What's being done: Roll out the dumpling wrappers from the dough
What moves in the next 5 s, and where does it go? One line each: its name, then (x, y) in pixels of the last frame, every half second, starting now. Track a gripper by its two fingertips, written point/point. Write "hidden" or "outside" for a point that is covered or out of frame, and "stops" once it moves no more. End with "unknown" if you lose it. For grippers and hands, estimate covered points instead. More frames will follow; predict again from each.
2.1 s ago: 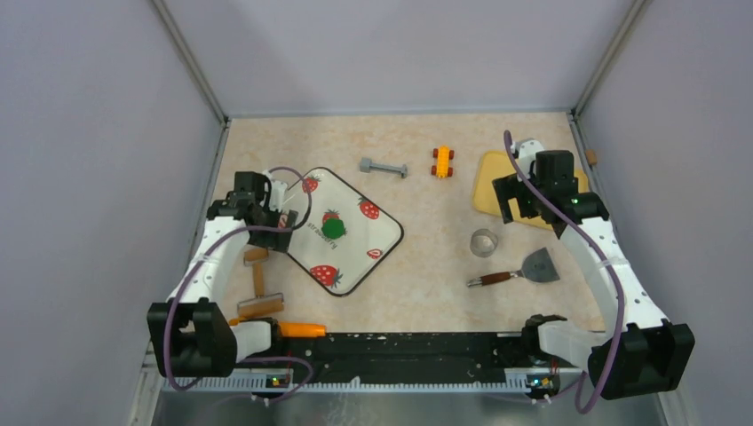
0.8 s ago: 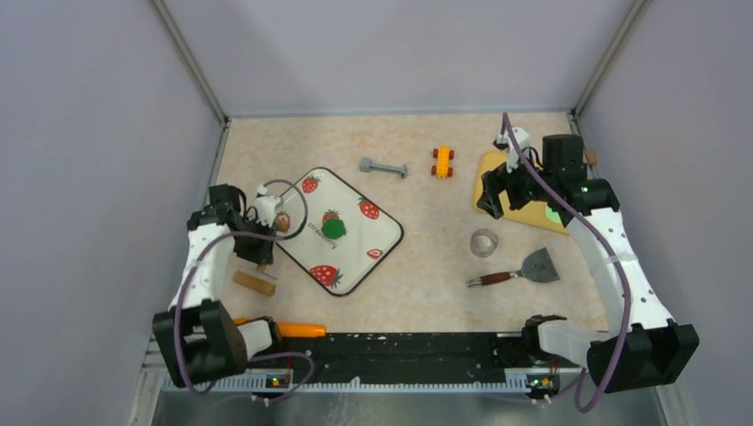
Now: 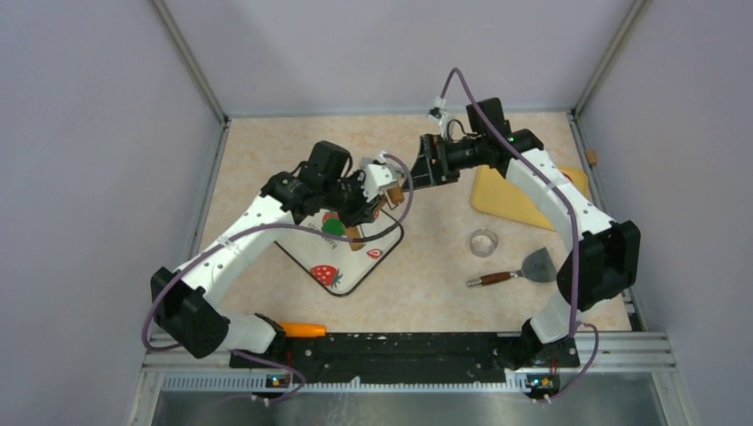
wooden dough roller: (371, 219) (379, 218) (386, 214) (392, 211) (395, 208) (416, 198) (430, 204) (438, 206) (441, 205) (441, 203) (427, 205)
white strawberry tray: (331, 231) (331, 231) (331, 231) (331, 231) (331, 231) (331, 231) (331, 231) (336, 230) (358, 228) (380, 232) (380, 232)
dark green dough: (334, 228) (334, 228) (334, 228) (334, 228) (334, 228) (334, 228) (334, 228) (340, 227) (362, 225) (384, 229) (384, 229)
robot's left gripper: (371, 211)/(374, 218) (391, 207)/(394, 214) (395, 200)/(398, 208) (397, 203)/(401, 210) (397, 201)/(401, 208) (313, 168)/(332, 181) (269, 195)/(285, 200) (276, 203)/(279, 204) (293, 232)/(295, 232) (315, 244)/(325, 244) (361, 188)/(372, 207)
robot's right gripper: (403, 189)/(418, 187) (403, 211)/(418, 209) (401, 204)/(409, 205) (401, 198)/(411, 201) (406, 197)/(409, 198) (428, 189)/(432, 190) (440, 199)/(445, 197) (446, 201)/(451, 200) (448, 201)/(453, 199) (450, 197)/(456, 196) (432, 195)/(437, 196)

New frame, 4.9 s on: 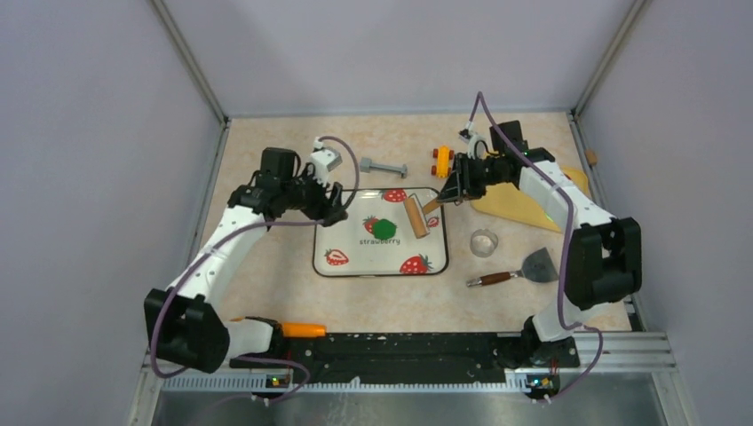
wooden dough roller: (433, 206) (410, 202) (409, 206) (409, 212) (404, 217) (392, 223) (394, 209) (405, 208) (412, 206) (416, 202) (407, 206)
robot's left gripper: (331, 201)/(347, 215) (399, 183)/(405, 196) (419, 197)/(420, 204) (414, 205)/(416, 212) (407, 209)/(411, 215) (394, 215)/(398, 220) (395, 202)/(399, 207) (406, 206)/(410, 212) (426, 198)/(429, 203) (424, 191)/(427, 197) (402, 199)/(406, 204)
robot's right gripper: (438, 199)/(444, 200) (416, 193)/(420, 196) (416, 195)/(420, 198) (411, 205)/(416, 207) (406, 209)/(411, 210) (394, 215)/(399, 215) (393, 200)/(397, 200) (404, 204)/(410, 204) (422, 195)/(428, 195) (420, 189)/(426, 187) (400, 197)/(405, 195)

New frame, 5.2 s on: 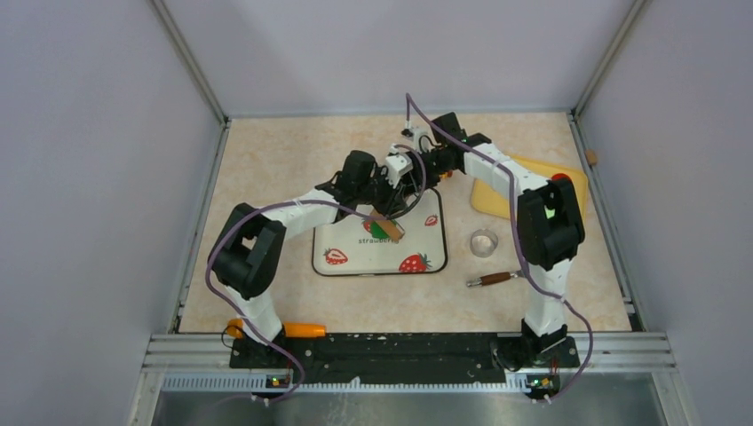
wooden dough roller: (401, 208) (402, 210) (404, 212) (407, 214) (416, 219) (408, 210) stops
robot's left gripper: (400, 201)/(404, 206) (388, 208)/(392, 213) (394, 208)/(398, 213) (415, 208)/(418, 212) (425, 213)/(429, 217) (418, 199)/(421, 205) (415, 199)/(417, 205) (415, 197)/(418, 206) (418, 201)/(420, 208) stops
robot's right gripper: (399, 198)/(404, 196) (388, 205)/(392, 204) (395, 205)/(400, 203) (416, 202)/(424, 200) (436, 203)/(444, 201) (422, 202)/(436, 200) (417, 203)/(420, 204) (418, 200)/(422, 201) (417, 187)/(432, 189) (415, 192)/(426, 193) (414, 199)/(419, 200)

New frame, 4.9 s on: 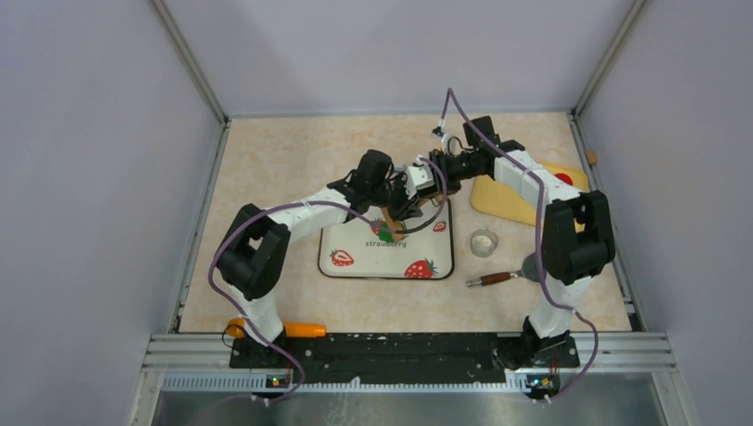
wooden dough roller: (411, 212) (413, 210) (419, 205) (413, 206) (399, 213) (387, 217) (394, 211) (395, 219) (391, 221) (400, 212) (410, 212)
robot's left gripper: (419, 206)/(421, 212) (416, 207)/(420, 212) (427, 202)/(431, 207) (420, 198)/(424, 204) (404, 211)/(408, 215) (391, 220)/(396, 223) (405, 197)/(410, 201) (402, 213)/(407, 217) (391, 224)/(396, 228) (412, 205)/(416, 209) (419, 212)/(422, 217)
robot's right gripper: (415, 199)/(419, 199) (412, 197)/(417, 197) (423, 190)/(429, 189) (415, 185)/(420, 184) (401, 196)/(406, 196) (388, 204)/(394, 203) (400, 182)/(405, 180) (401, 197)/(406, 196) (391, 204)/(396, 202) (411, 185)/(417, 182) (416, 205)/(422, 204)

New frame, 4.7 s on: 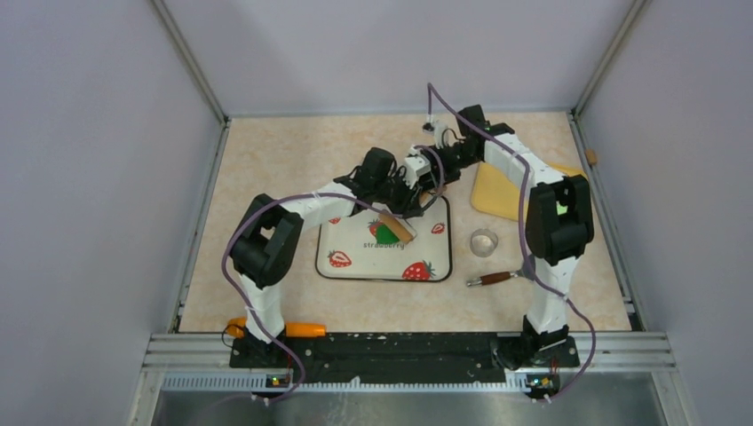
robot's left gripper: (417, 207)/(421, 212) (419, 212)/(422, 217) (415, 205)/(418, 213) (414, 205)/(416, 213) (413, 211)/(418, 221) (414, 212)/(416, 218) (414, 213)/(417, 219) (412, 212)/(415, 218) (405, 219)/(409, 224) (399, 219)/(403, 224) (396, 216)/(399, 221)
robot's right gripper: (415, 195)/(426, 191) (416, 205)/(420, 205) (414, 202)/(418, 203) (414, 204)/(418, 205) (419, 206)/(423, 208) (418, 206)/(424, 209) (417, 207)/(422, 209) (414, 206)/(419, 207) (409, 212)/(414, 211) (402, 212)/(407, 211) (399, 208)/(403, 207)

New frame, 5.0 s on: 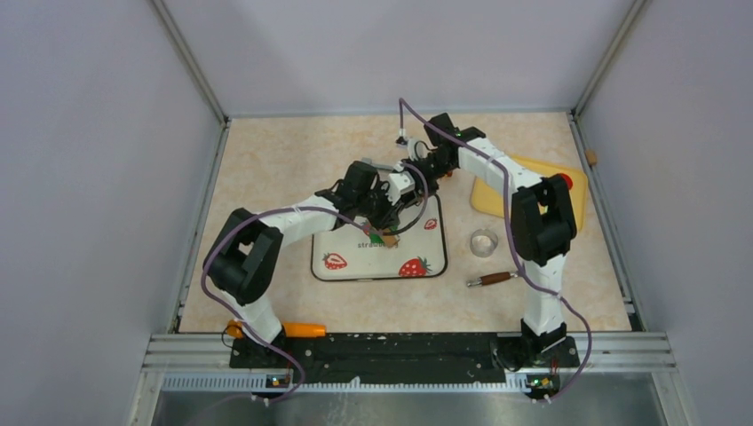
wooden dough roller: (399, 217) (395, 221) (383, 224) (393, 213) (392, 220) (380, 221) (395, 207) (388, 218) (388, 213) (387, 211) (385, 217)
robot's left gripper: (395, 216)/(399, 222) (392, 222)/(395, 227) (379, 226)/(383, 231) (390, 213)/(393, 218) (391, 221)/(395, 226) (378, 223)/(382, 228) (394, 207)/(398, 212) (386, 221)/(390, 225) (380, 225)/(384, 230) (394, 208)/(397, 213) (388, 216)/(391, 220)
robot's right gripper: (398, 209)/(403, 208) (396, 214)/(400, 213) (382, 216)/(386, 215) (391, 203)/(396, 202) (395, 211)/(399, 210) (381, 212)/(385, 210) (397, 197)/(401, 196) (389, 210)/(393, 208) (381, 213)/(386, 212) (394, 197)/(399, 196) (388, 205)/(393, 203)

